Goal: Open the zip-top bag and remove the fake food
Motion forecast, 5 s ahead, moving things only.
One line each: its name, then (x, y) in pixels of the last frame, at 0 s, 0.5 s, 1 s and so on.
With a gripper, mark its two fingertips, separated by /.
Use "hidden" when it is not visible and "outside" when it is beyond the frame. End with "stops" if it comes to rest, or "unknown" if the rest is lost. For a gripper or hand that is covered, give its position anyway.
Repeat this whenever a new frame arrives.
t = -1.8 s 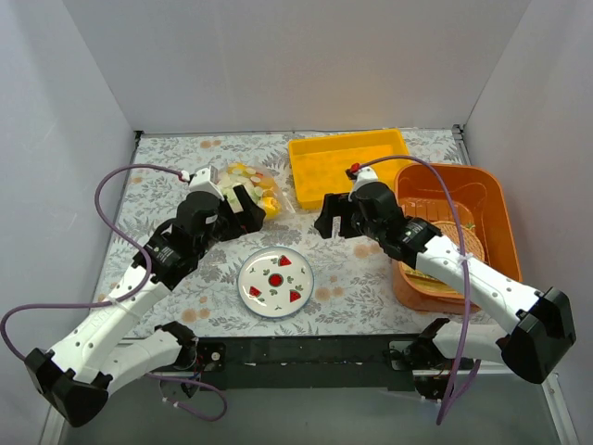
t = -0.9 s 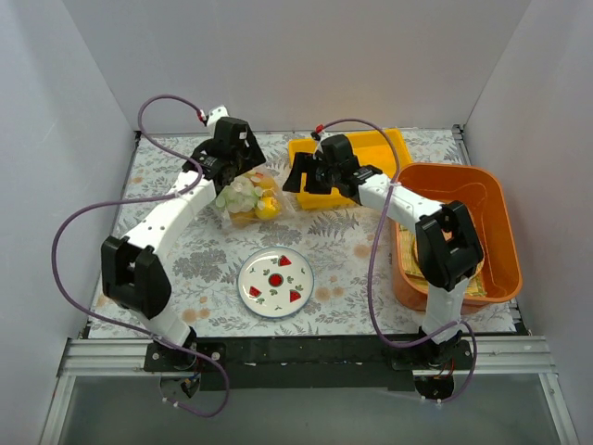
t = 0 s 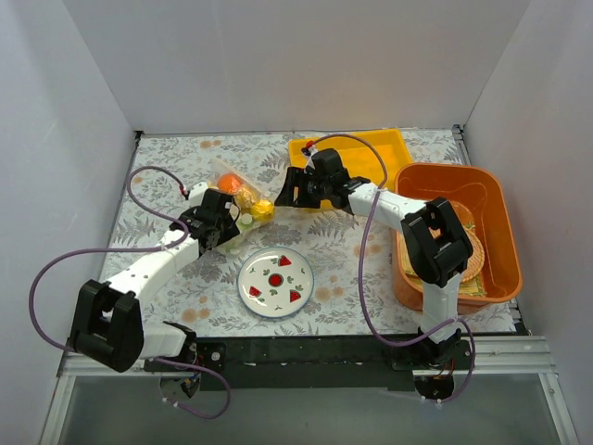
clear zip-top bag: (240, 205) (240, 206) (239, 205) (238, 207) (229, 217) (230, 216) (236, 213) stops
yellow fake lemon: (262, 210) (262, 214) (262, 220) (259, 220) (247, 217) stops
small yellow fake fruit: (246, 197) (244, 200) (245, 204) (243, 206) (234, 207) stops
dark yellow fake fruit: hidden (212, 195) (214, 193) hidden hidden hidden hidden (227, 209) hidden hidden hidden
pale green fake cauliflower: (233, 231) (233, 231) (232, 232) (226, 237) (219, 236) (225, 232) (236, 230) (244, 230) stops
robot's left gripper: (215, 237)/(229, 230) (214, 244)/(228, 236) (212, 244)/(226, 236) (213, 230)/(227, 222) (230, 192)/(242, 182) (236, 199)/(246, 186) (236, 193)/(244, 179) (233, 189)/(238, 179) (234, 201)/(239, 193) (238, 198)/(240, 195) (238, 198)/(240, 194)
robot's right gripper: (276, 203)/(292, 204) (259, 191)/(272, 187) (271, 222)/(279, 219) (273, 216)/(273, 216) (258, 207)/(258, 207) (257, 199)/(257, 199) (250, 188)/(250, 188) (244, 201)/(244, 201) (244, 204)/(244, 204) (243, 207)/(246, 204) (249, 204)/(249, 204)

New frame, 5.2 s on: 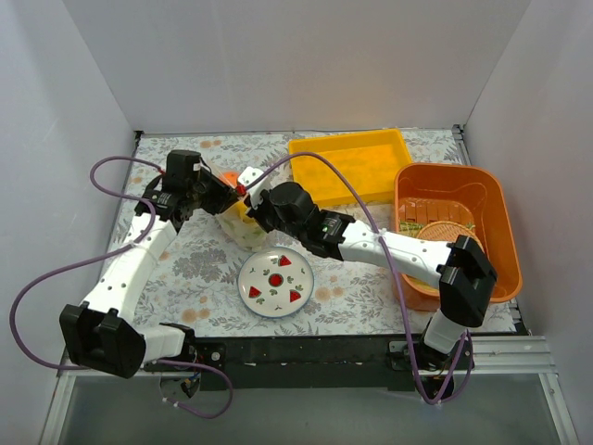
clear zip-top bag: (240, 210) (238, 212) (237, 212) (237, 212) (234, 209) (238, 205) (242, 205) (243, 205) (243, 196) (244, 192) (245, 197)
yellow fake lemon: (249, 213) (255, 217) (257, 218) (258, 218) (257, 212) (265, 198) (269, 196) (272, 197) (269, 197) (265, 197) (261, 203)
small yellow fake fruit: (236, 207) (234, 209) (235, 210) (236, 210) (235, 207) (242, 199) (247, 197) (250, 197) (246, 194) (243, 203) (240, 218)
fake orange: (230, 183) (228, 189) (227, 191) (229, 190) (225, 188) (221, 187) (224, 186) (227, 185) (227, 178) (224, 187) (228, 197)
dark yellow fake fruit: hidden (217, 210) (218, 213) (219, 213) (215, 210) (217, 211) (222, 211) (224, 210) (220, 202) (244, 184) (252, 183)
pale green fake cauliflower: (246, 232) (245, 235) (246, 235) (246, 235) (245, 232) (245, 227) (247, 226) (249, 226) (244, 222) (243, 209) hidden
robot's left gripper: (237, 196)/(239, 193) (218, 182)/(220, 178) (197, 173)/(199, 170) (196, 172)/(198, 168) (196, 163)/(198, 160) (195, 161)/(197, 158) (204, 160)/(206, 157) (208, 159)/(211, 156) (208, 153)/(211, 150) (194, 167)/(201, 158) (204, 205)/(210, 197)
robot's right gripper: (250, 206)/(250, 206) (256, 209)/(256, 209) (258, 208)/(258, 208) (258, 209)/(258, 209) (253, 217)/(263, 205) (222, 178)/(234, 164) (251, 164)/(261, 154) (250, 171)/(257, 162) (252, 168)/(252, 168) (237, 165)/(237, 165) (234, 167)/(234, 167)

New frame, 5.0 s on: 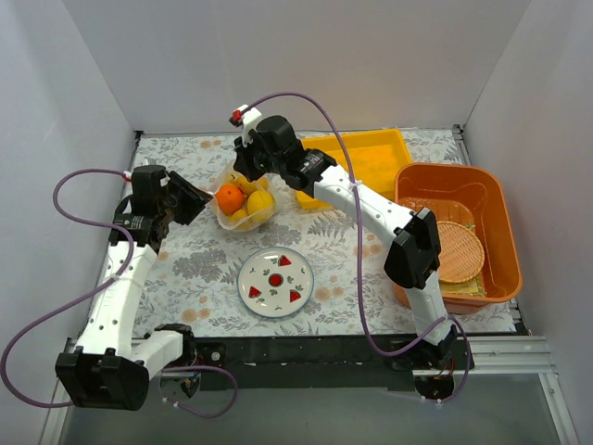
clear zip-top bag: (245, 197) (244, 201) (243, 202) (243, 202) (243, 202) (240, 204) (230, 212) (234, 217) stops
yellow fake lemon: (260, 204) (260, 207) (258, 210) (258, 210) (255, 211) (252, 213) (244, 221) (251, 232) (262, 231) stops
small yellow fake fruit: (240, 219) (240, 222) (238, 224) (238, 224) (236, 225) (234, 222) (227, 209) (233, 219) (238, 221) (242, 221) (244, 221)
fake orange: (229, 197) (230, 202) (228, 203) (228, 202) (229, 202) (228, 199) (226, 185) (243, 204) (248, 205) (252, 204) (255, 204)
robot's left gripper: (203, 204)/(210, 196) (205, 183)/(212, 178) (214, 236)/(218, 230) (224, 232)/(227, 226) (219, 233)/(224, 225) (218, 229)/(219, 227) (213, 188)/(214, 187) (225, 191)/(227, 190) (233, 192)/(235, 191) (238, 191)/(240, 190) (241, 191)/(242, 190)
robot's right gripper: (234, 167)/(234, 167) (232, 169)/(232, 169) (232, 169)/(232, 169) (232, 169)/(232, 169) (232, 169)/(232, 169) (232, 169)/(232, 169) (239, 173)/(250, 165) (255, 193)/(265, 186) (258, 232)/(274, 224) (251, 236)/(267, 222) (252, 238)/(268, 223)

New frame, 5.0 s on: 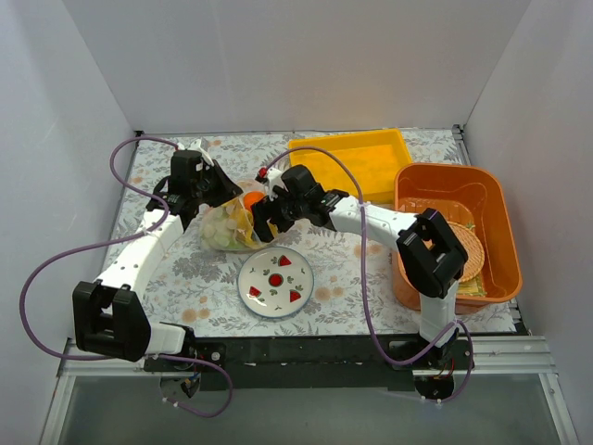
yellow fake lemon: (266, 229) (266, 231) (265, 235) (266, 233) (268, 220) (281, 203) (307, 179) (314, 174) (311, 179) stops
robot's right gripper: (252, 238)/(268, 223) (248, 239)/(264, 225) (249, 246)/(261, 233) (252, 244)/(266, 230) (256, 226)/(273, 214) (265, 209)/(284, 198) (292, 184)/(313, 175) (308, 173)/(329, 167) (305, 175)/(329, 167) (256, 210)/(270, 198) (260, 221)/(273, 213)

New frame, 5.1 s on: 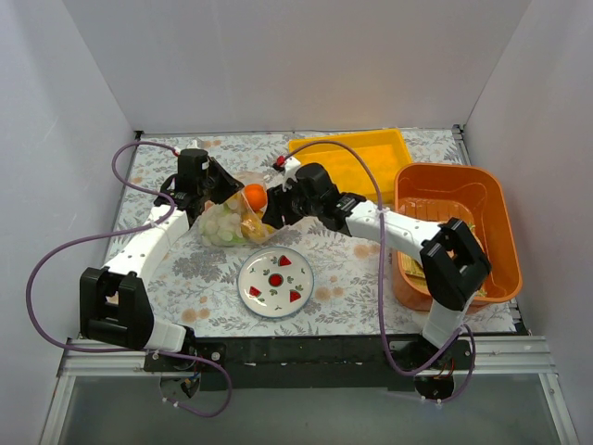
small yellow fake fruit: (252, 226) (253, 226) (258, 227) (263, 226) (296, 198) (332, 167) hidden (339, 152) stops
robot's right gripper: (263, 219)/(275, 211) (255, 216)/(267, 210) (251, 236)/(268, 226) (254, 239)/(267, 232) (277, 200)/(293, 193) (321, 166)/(345, 163) (306, 186)/(321, 184) (251, 203)/(259, 201) (251, 183)/(262, 181) (247, 195)/(269, 190) (250, 203)/(270, 197)

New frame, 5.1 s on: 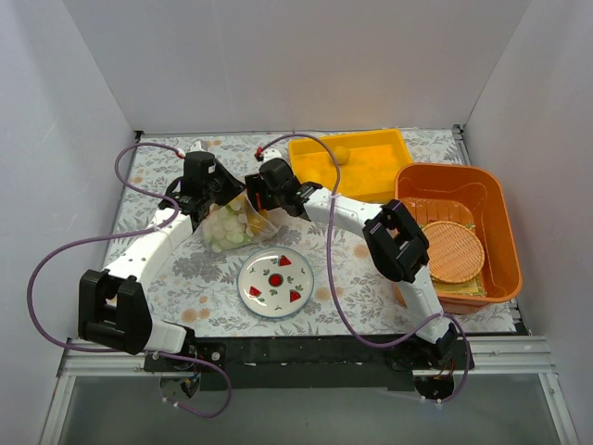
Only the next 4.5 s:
fake orange: (260, 198) (271, 191) (328, 168) (333, 174) (334, 166) (336, 167) stops
dark yellow fake fruit: (258, 221) (258, 216) (258, 214) (259, 215) (260, 218) (263, 218) (265, 216) (267, 211) (288, 190) (312, 164)
robot's right gripper: (250, 203)/(270, 197) (261, 198)/(282, 192) (314, 175)/(337, 172) (328, 185)/(353, 180) (270, 191)/(284, 186) (256, 221)/(274, 217) (254, 223)/(272, 222) (263, 221)/(274, 220) (273, 206)/(285, 203) (315, 158)/(330, 157)

